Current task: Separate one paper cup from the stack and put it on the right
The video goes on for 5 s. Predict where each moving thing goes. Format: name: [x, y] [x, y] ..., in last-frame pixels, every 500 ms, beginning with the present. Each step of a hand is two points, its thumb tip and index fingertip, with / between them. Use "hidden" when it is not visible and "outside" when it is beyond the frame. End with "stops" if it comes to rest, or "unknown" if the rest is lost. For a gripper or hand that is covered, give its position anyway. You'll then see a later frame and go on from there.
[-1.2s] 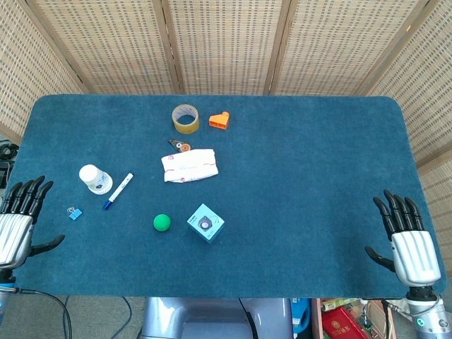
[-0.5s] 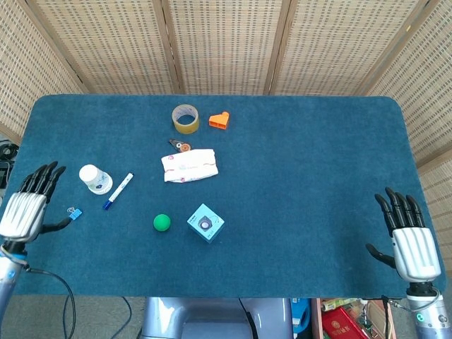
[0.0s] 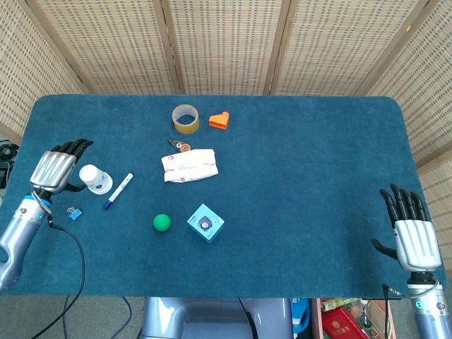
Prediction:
stack of white paper cups: [96, 179] [96, 179] [95, 179] [92, 176] [102, 167] [150, 169] [210, 177] [236, 181] [239, 185] stops
single white paper cup: [97, 180] [97, 180] [96, 180] [93, 176] [104, 167] [153, 170] [213, 178] [239, 182] [242, 186] stops
left robot hand: [86, 186]/[93, 142] [86, 191]/[95, 157] [91, 188]/[95, 161] [88, 183]/[87, 161] [95, 175]/[90, 153] [139, 176]/[137, 155] [198, 181]/[198, 161] [224, 184]/[225, 164] [230, 188]/[230, 168] stops
right robot hand: [372, 240]/[381, 189] [374, 238]/[383, 188] [374, 237]/[383, 188] [373, 238]/[382, 188] [369, 236]/[375, 187] [360, 223]/[358, 179] [334, 204]/[324, 173] [290, 193]/[276, 175] [256, 194]/[244, 180] [247, 193]/[233, 179] [247, 193]/[234, 180]

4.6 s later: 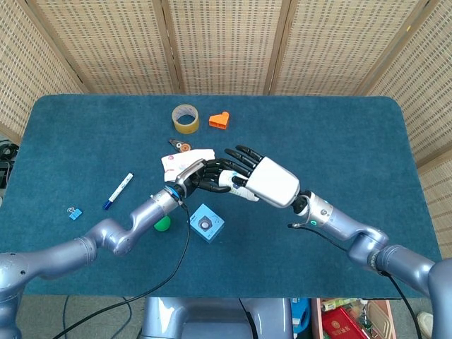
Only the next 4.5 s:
stack of white paper cups: [239, 184] [239, 184] [239, 184] [220, 174] [174, 166] [118, 168] [93, 174] [90, 177] stops
single white paper cup: [242, 186] [242, 186] [245, 186] [264, 183] [287, 187] [291, 193] [287, 200] [290, 208] stops
left robot hand: [230, 189]/[230, 169] [231, 190]/[231, 169] [232, 190]/[231, 169] [213, 181]/[212, 161] [168, 172]/[168, 153] [113, 174]/[115, 154] [84, 182]/[92, 146] [78, 189]/[79, 139] [69, 202]/[53, 149] [69, 214]/[49, 163]
right robot hand: [246, 193]/[232, 179] [248, 193]/[234, 181] [250, 193]/[237, 180] [276, 191]/[262, 178] [299, 195]/[286, 180] [299, 199]/[287, 184] [296, 202]/[277, 180] [309, 210]/[292, 173] [343, 226]/[343, 179] [357, 233]/[362, 185]

